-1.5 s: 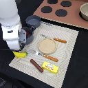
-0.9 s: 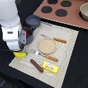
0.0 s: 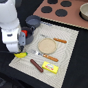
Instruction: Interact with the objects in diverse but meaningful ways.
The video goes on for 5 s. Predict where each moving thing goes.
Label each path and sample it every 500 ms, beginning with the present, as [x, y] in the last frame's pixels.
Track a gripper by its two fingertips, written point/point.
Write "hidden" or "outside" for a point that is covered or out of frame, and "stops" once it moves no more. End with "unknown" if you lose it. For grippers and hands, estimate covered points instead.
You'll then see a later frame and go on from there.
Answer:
gray two-handled pot: [25, 36] [23, 35] [21, 35] [21, 35] [23, 33] [26, 29] [31, 25] [35, 21] [39, 17] [44, 13] [47, 10]
red toy tomato: [24, 33] hidden hidden hidden hidden hidden hidden [33, 19] [36, 16] [40, 12] [43, 9]
gripper: [18, 49]/[19, 39] [18, 47]/[18, 40] [18, 44]/[18, 43] [18, 43]/[18, 42] [20, 39]/[20, 39] [24, 35]/[24, 34] [32, 30]/[31, 29] [38, 24]/[38, 24] [43, 19]/[42, 19] [47, 15]/[47, 14] [52, 12]/[51, 11]

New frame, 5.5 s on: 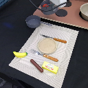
gray two-handled pot: [49, 7] [49, 5] [49, 4] [48, 4] [48, 4] [47, 5] [47, 5] [46, 6] stops
red toy tomato: [46, 7] [46, 5] [45, 4] [45, 4] [44, 4] [44, 4] [43, 5] stops
gripper: [54, 8]/[53, 8] [55, 6]/[54, 5] [55, 5]/[54, 4] [54, 5]/[54, 4] [54, 5]/[53, 5] [53, 6]/[53, 5] [53, 6]/[52, 6] [52, 6]/[52, 6] [58, 6]/[50, 3] [60, 1]/outside outside

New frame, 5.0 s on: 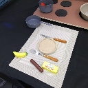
gripper: outside outside outside [60, 3]/[49, 1] [55, 14]/[45, 10] [47, 27]/[38, 21] [36, 41]/[30, 32] [26, 51]/[23, 40] [18, 57]/[20, 45] [18, 59]/[19, 48] [17, 60]/[19, 48]

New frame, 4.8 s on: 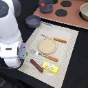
yellow toy banana: [20, 55] [20, 55] [20, 54] [20, 54] [25, 49] hidden [44, 41] [48, 43] [49, 43] [49, 44] [50, 45]
gripper: [18, 60]/[19, 48] [17, 60]/[19, 49] [18, 58]/[18, 52] [18, 57]/[18, 54] [23, 52]/[23, 49] [35, 44]/[34, 42] [42, 41]/[42, 39] [48, 42]/[47, 40] [52, 42]/[51, 39] [50, 43]/[50, 41] [49, 46]/[48, 41]

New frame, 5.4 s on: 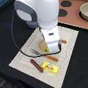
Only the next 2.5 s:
gripper: [51, 48]/[48, 38] [54, 43]/[50, 33] [56, 38]/[51, 28] [59, 35]/[52, 26] [55, 36]/[51, 26] [49, 37]/[54, 27]

